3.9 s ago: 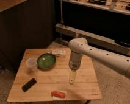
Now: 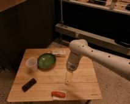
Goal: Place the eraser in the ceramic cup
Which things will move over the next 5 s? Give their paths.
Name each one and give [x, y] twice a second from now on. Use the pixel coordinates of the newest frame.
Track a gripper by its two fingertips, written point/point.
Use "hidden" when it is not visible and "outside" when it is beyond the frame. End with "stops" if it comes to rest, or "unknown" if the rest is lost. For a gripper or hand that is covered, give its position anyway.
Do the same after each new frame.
robot's right gripper: [68, 72]/[68, 84] [68, 73]/[67, 86] [67, 74]/[67, 87] [66, 74]/[66, 88] [64, 74]/[64, 88] [61, 72]/[61, 86] [48, 65]/[49, 79] [39, 67]/[43, 81] [36, 69]/[41, 83] [34, 72]/[39, 85] [33, 73]/[39, 86]

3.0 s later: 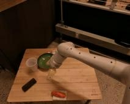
robot's right gripper: [48, 65]/[49, 79] [39, 67]/[43, 81] [36, 69]/[41, 83] [34, 72]/[39, 85] [33, 73]/[39, 86] [33, 73]/[39, 85] [33, 74]/[39, 86] [33, 74]/[39, 86] [34, 74]/[40, 85] [32, 75]/[38, 86] [31, 76]/[37, 88]

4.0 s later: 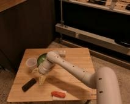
black rectangular eraser: [29, 85] [29, 85] [29, 84] [29, 84] [29, 84] [29, 83] [29, 83] [29, 83] [29, 82] [29, 81] [30, 80]
robot's right gripper: [34, 74]/[40, 85] [32, 75]/[38, 86] [31, 76]/[37, 88] [30, 77]/[37, 88] [31, 78]/[36, 87] [32, 80]/[35, 85] [34, 81]/[35, 83] [34, 81]/[35, 83] [34, 80]/[35, 82] [34, 79]/[36, 81] [35, 78]/[36, 80]

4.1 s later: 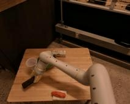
black rectangular eraser: [29, 82] [29, 81] [30, 79] [30, 78] [31, 76] [31, 75] [32, 73] [32, 72] [33, 71] [33, 69] [34, 68]
robot's right gripper: [34, 79]/[35, 81] [34, 78]/[36, 80] [35, 77]/[36, 80] [36, 76]/[37, 78] [36, 75]/[37, 77] [35, 75]/[37, 77] [35, 75]/[37, 76] [35, 75]/[36, 77] [35, 73]/[36, 74] [38, 69]/[39, 69] [41, 66]/[41, 67]

